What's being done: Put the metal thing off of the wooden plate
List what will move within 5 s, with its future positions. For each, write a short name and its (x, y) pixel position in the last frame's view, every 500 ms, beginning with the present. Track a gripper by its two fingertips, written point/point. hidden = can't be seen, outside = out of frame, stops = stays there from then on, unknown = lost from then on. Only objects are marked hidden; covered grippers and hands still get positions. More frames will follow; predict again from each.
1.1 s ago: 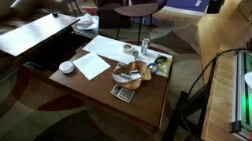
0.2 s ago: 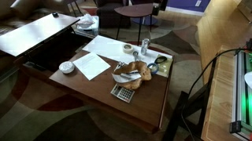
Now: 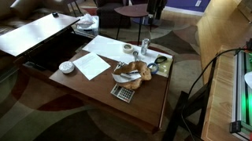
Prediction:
small metal tool: (126, 76) (126, 76) (126, 76) (126, 76) (126, 76) (126, 76) (126, 76) (126, 76) (126, 75) (122, 72) (123, 65)
gripper: (157, 19)/(151, 24) (150, 34)/(143, 38) (148, 37)/(141, 41) (144, 60)/(141, 65) (142, 59)/(139, 64) (137, 70)/(134, 76) (129, 72)/(127, 79) (125, 71)/(124, 79) (122, 74)/(121, 77) (117, 70)/(116, 73) (117, 64)/(116, 67)

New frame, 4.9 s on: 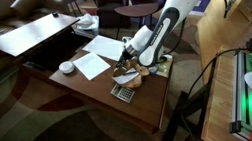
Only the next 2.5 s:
small metal tool: (122, 67) (124, 54) (140, 46) (141, 53) (143, 55) (144, 56)
gripper: (117, 64)/(116, 67) (120, 50)/(118, 53) (137, 43)/(135, 45) (141, 51)/(139, 54) (142, 53)/(140, 55) (144, 54)/(142, 56)

